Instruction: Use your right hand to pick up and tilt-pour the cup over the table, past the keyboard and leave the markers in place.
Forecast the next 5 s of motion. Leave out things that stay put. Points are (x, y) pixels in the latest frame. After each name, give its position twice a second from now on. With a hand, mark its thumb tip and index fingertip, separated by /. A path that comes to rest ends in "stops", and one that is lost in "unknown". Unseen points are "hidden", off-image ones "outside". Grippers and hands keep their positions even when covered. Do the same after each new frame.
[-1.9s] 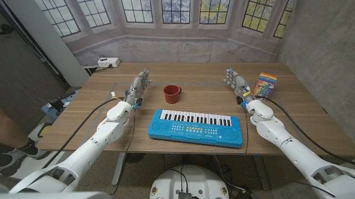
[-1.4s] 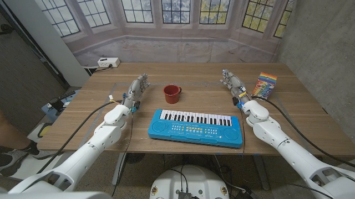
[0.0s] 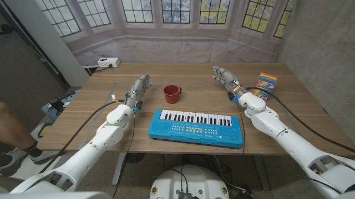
right robot hand: (213, 77)/(214, 66) (209, 76)/(209, 66) (205, 76)/(202, 66) (200, 77)/(196, 68) (195, 78)/(190, 70) (189, 78)/(185, 72) (185, 80)/(181, 74) (181, 82)/(177, 76) (179, 84)/(174, 78) (178, 85)/(173, 81) (179, 87)/(172, 83)

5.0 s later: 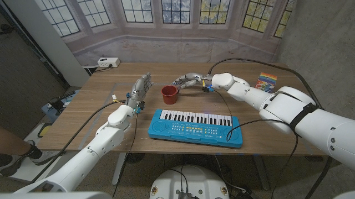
right robot hand: (179, 87)/(172, 83) (179, 87)/(173, 82) (179, 89)/(174, 85) (180, 90)/(175, 86) (180, 91)/(176, 86) (180, 91)/(176, 87) stops

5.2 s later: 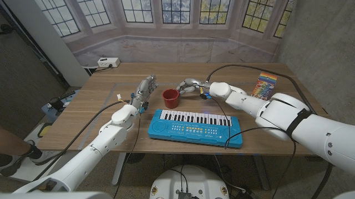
red cup: (171, 98) (170, 99) (171, 98) (173, 98) (175, 96) (177, 95) (180, 95) (182, 93) (183, 92) (185, 90) (187, 87)
right robot hand: (180, 93)/(177, 90) (179, 93)/(176, 90) (179, 91)/(176, 88) (180, 90)/(177, 87) (181, 88)/(177, 86) (181, 87)/(177, 86) (182, 85)/(177, 85) (183, 84)/(178, 83) (184, 83)/(179, 82) (185, 81)/(181, 80) (187, 78)/(183, 77)

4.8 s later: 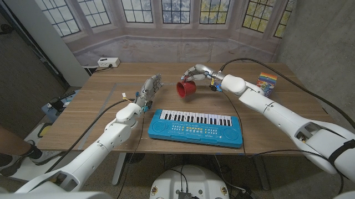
red cup: (186, 88) (189, 86) (191, 85) (192, 85) (193, 85) (193, 85) stops
right robot hand: (186, 80)/(182, 78) (189, 77)/(184, 75) (190, 76)/(186, 74) (191, 76)/(187, 75) (192, 76)/(188, 75) (192, 76)/(188, 76) (193, 76)/(189, 76) (194, 76)/(190, 76) stops

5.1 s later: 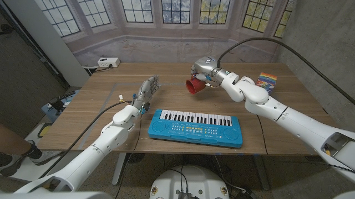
red cup: (196, 85) (196, 85) (196, 85) (197, 84) (198, 83) (200, 82) (201, 82) (201, 81) (200, 80) (199, 78) (199, 77)
right robot hand: (196, 76)/(192, 76) (196, 76)/(192, 76) (196, 76)/(193, 76) (197, 76)/(194, 76) (198, 76)/(195, 75) (199, 75)/(196, 75) (200, 75)/(197, 74) (201, 74)/(197, 73) (201, 72)/(198, 71) (201, 70)/(198, 70) (201, 68)/(197, 68)

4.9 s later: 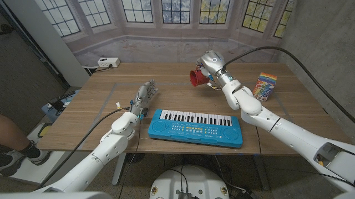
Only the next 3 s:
red cup: (199, 77) (197, 76) (193, 77) (191, 76) stops
right robot hand: (201, 69)/(197, 68) (199, 68)/(196, 67) (195, 67)/(192, 66) (193, 66)/(190, 65) (192, 65)/(189, 63) stops

